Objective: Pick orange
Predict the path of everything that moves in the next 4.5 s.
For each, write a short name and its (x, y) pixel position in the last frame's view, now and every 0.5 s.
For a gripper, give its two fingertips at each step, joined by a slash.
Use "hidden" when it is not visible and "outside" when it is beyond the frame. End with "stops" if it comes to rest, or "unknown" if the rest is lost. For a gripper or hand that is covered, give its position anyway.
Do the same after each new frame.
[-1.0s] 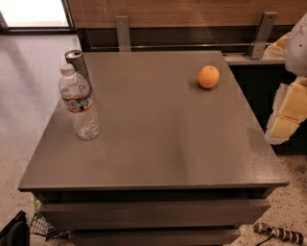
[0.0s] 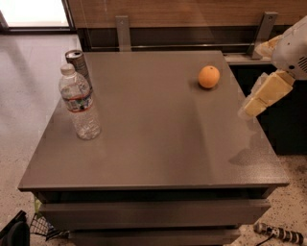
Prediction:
robot gripper: (242, 115)/(257, 49) (237, 108)/(258, 50) (231, 101)/(258, 50) (223, 94)/(254, 52) (209, 89)/(237, 55) (200, 86)/(223, 59) (198, 84)/(215, 65) (197, 83)/(209, 69) (196, 82)/(206, 69) (193, 81)/(203, 68)

